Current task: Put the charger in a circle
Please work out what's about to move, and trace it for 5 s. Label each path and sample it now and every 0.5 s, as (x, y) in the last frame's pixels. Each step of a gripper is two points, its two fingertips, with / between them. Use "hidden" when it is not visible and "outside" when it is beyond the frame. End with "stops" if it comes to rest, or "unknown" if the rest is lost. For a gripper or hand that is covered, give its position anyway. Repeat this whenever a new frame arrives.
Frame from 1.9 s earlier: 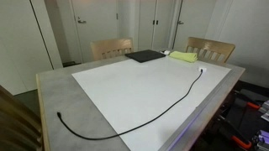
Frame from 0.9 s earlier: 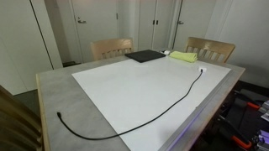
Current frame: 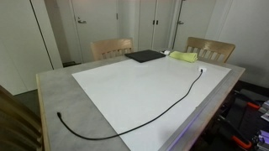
gripper: outside (165, 11)/(154, 10) (159, 15)/(149, 14) (156, 17)/(143, 16) (137, 27)/(116, 31) (129, 36)/(109, 42) (123, 51)/(102, 55) (108, 64)/(88, 71) (93, 86)/(68, 98) (85, 100)/(57, 118) (78, 106)/(50, 124)

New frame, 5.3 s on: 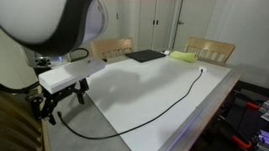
white charger with black cable: (139, 111) (139, 111) (139, 111) (139, 111) (140, 110) (140, 107) (139, 100) (142, 94) (144, 93) (146, 94) (155, 96)
gripper: (80, 104)/(55, 123) (80, 106)/(54, 124) (84, 107)/(58, 125) (80, 111)/(60, 124) (73, 116)/(67, 120) (71, 116)/(70, 116) (65, 95)/(64, 96) (84, 74)/(83, 74) (89, 70)/(88, 71) (93, 72)/(93, 72) (114, 75)/(114, 75)

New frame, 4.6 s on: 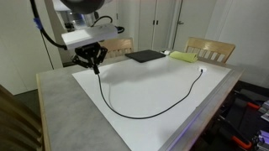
white charger with black cable: (148, 94) (157, 96) (161, 96) (163, 96) (165, 96) (166, 95) (166, 95) (167, 94) (167, 91) (168, 88) (168, 84)
gripper: (97, 72)/(96, 73) (118, 75)/(118, 75) (133, 72)/(132, 72) (133, 72)/(133, 73) (143, 73)/(143, 73) (149, 76)/(149, 76) (150, 76)/(150, 76) (151, 76)/(150, 76) (153, 73)/(152, 73) (157, 73)/(157, 73) (159, 71)/(159, 71)

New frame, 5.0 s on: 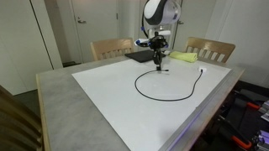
gripper: (159, 71)/(159, 71) (166, 67)/(166, 67) (162, 73)/(166, 72) (168, 68)/(171, 65) (169, 66)/(172, 64) (177, 66)/(173, 63) (178, 64)/(171, 60) (178, 64)/(171, 61) (187, 62)/(176, 61) (198, 60)/(184, 61) (209, 62)/(193, 63)

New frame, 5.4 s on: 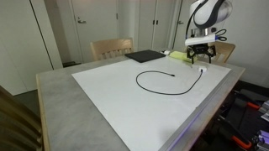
gripper: (209, 62)/(194, 63) (208, 63)/(192, 63) (216, 64)/(201, 65) (213, 65)/(198, 65) (209, 66)/(195, 65) (210, 67)/(196, 66) (212, 69)/(197, 67) (212, 69)/(198, 68) (207, 72)/(197, 70) (206, 72)/(198, 71) (199, 70)/(192, 70)

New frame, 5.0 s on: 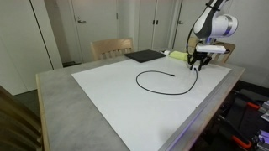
white charger with black cable: (168, 81) (167, 81) (166, 81) (163, 79) (160, 78) (158, 78) (156, 78) (156, 78) (156, 79) (155, 80) (155, 82)
gripper: (199, 70)/(192, 70) (189, 69)/(182, 69) (189, 69)/(183, 69) (177, 64)/(172, 65) (164, 63)/(161, 64) (152, 63)/(150, 65) (149, 63)/(148, 65) (145, 64)/(146, 67) (143, 66)/(147, 69) (140, 68)/(145, 71) (138, 74)/(145, 77)

